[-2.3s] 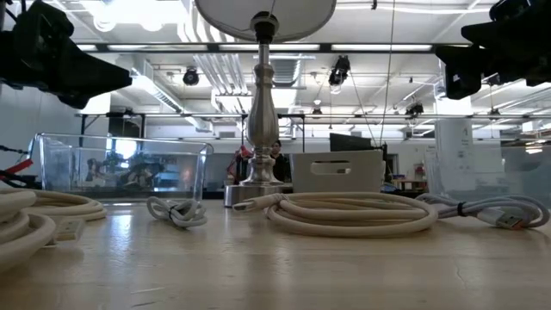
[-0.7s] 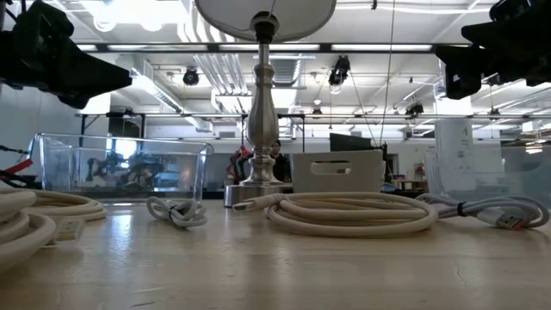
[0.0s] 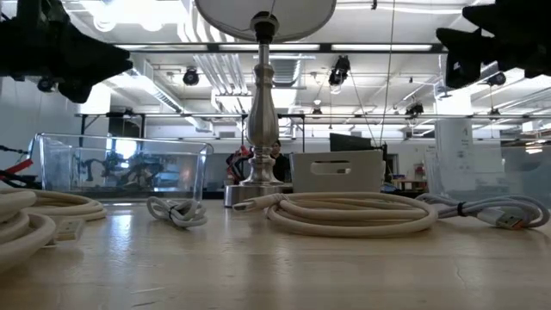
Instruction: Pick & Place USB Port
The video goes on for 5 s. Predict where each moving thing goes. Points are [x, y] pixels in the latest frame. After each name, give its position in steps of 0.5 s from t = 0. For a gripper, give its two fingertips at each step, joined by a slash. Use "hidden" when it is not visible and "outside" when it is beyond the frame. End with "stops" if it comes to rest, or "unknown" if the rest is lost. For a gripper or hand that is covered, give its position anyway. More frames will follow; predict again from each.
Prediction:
coiled cream USB cable: [48, 206] [48, 206] [48, 206] [48, 206] [48, 206] [48, 206] [49, 204] [76, 154] [123, 86] [132, 107] [127, 141]
robot's left gripper: [129, 68]/[127, 60] [128, 55]/[129, 48] [148, 7]/outside [135, 53]/[123, 42] [19, 136]/outside outside outside [18, 154]/[5, 153] [112, 84]/[107, 84] [126, 118]/[123, 121] [110, 156]/[105, 160]
robot's right gripper: [459, 14]/[437, 31] [435, 2]/[427, 15] outside outside/[357, 4] outside/[357, 4] outside/[357, 4] outside/[357, 4] outside/[356, 4] outside/[355, 7] stops

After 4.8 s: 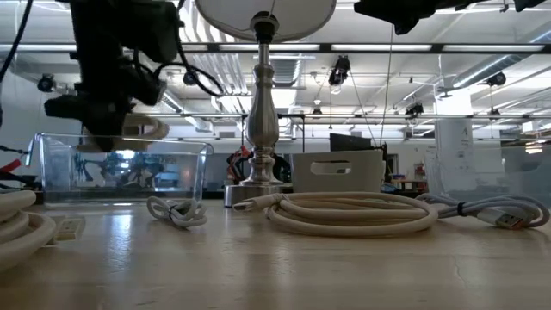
coiled cream USB cable: [127, 133] [127, 154] [121, 173] [117, 176] [114, 183] stops
coiled cream USB cable: [14, 231] [14, 231] [14, 231] [14, 231] [14, 231] [14, 231] [14, 231] [15, 231] [18, 231] [37, 202] [93, 114]
robot's left gripper: [113, 143]/[109, 146] [111, 160]/[104, 164] [116, 157]/[102, 165] [108, 153]/[92, 161] [117, 131]/[103, 139] [124, 102]/[108, 105] [120, 41]/[90, 16] [60, 143]/[23, 124] [25, 204]/outside [29, 220]/[4, 225] [138, 92]/[134, 95]
robot's right gripper: outside/[354, 8] outside/[354, 8] outside/[354, 8] outside/[354, 8] outside/[354, 9] outside/[355, 11] outside/[354, 9] outside stops

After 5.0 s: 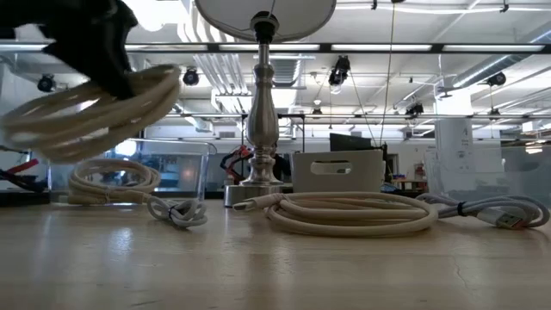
coiled cream USB cable: [93, 114] [146, 71] [158, 116] [156, 136] [154, 156] [158, 171] stops
robot's left gripper: [138, 92]/[134, 95] [149, 56]/[150, 58] [147, 92]/[150, 96] [145, 136]/[147, 140] [143, 134]/[147, 144] [159, 119]/[163, 130] [180, 95]/[183, 103] [193, 79]/[194, 82] [209, 82]/[206, 81] [198, 106]/[194, 108] [192, 118]/[187, 122]
robot's right gripper: outside outside outside outside/[341, 5] outside/[341, 6] outside/[341, 7] [346, 7]/[344, 21] [355, 24]/[351, 37] [343, 57]/[336, 70] [314, 134]/[310, 138] [318, 189]/[315, 187]

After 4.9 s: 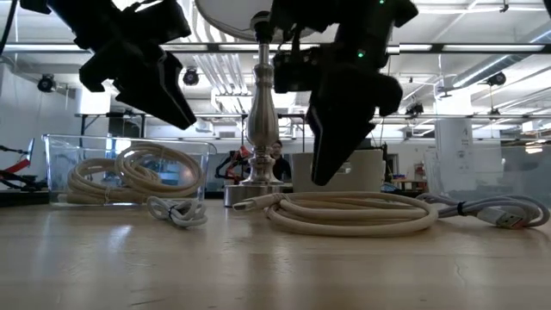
coiled cream USB cable: [347, 214] [347, 214] [349, 213] [362, 195] [387, 154] [413, 113] [442, 110] [468, 128] [489, 136] [488, 158] [487, 179]
robot's left gripper: [192, 118]/[186, 122] [193, 117]/[188, 121] [193, 117]/[188, 121] [191, 120]/[186, 124] [192, 119]/[187, 123] [193, 118]/[188, 122] [194, 117]/[189, 121] [203, 109]/[198, 113] stops
robot's right gripper: [319, 182]/[317, 180] [327, 197]/[323, 194] [331, 208]/[328, 204] [336, 201]/[335, 201] [345, 121]/[345, 121] [394, 93]/[394, 93] [438, 102]/[438, 102] [460, 115]/[460, 115] [495, 125]/[495, 125] [496, 139]/[496, 138] [501, 154]/[503, 146]

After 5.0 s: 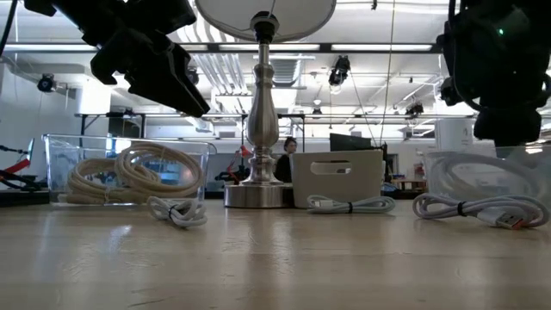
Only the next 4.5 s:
coiled cream USB cable: hidden hidden hidden hidden hidden hidden [532, 139] [484, 122] [463, 118] [451, 118]
robot's left gripper: [204, 107]/[200, 111] [206, 105]/[202, 109] [217, 93]/[213, 96] [223, 83]/[218, 88] [224, 84]/[218, 90] [224, 85]/[219, 90] [224, 85]/[218, 91] [224, 84]/[219, 90] [226, 81]/[222, 86] [226, 81]/[222, 86]
robot's right gripper: [501, 154]/[503, 146] [466, 125]/[468, 119] outside/[540, 113] outside outside outside outside [473, 107]/[472, 107] [445, 83]/[445, 82] [464, 108]/[465, 107]

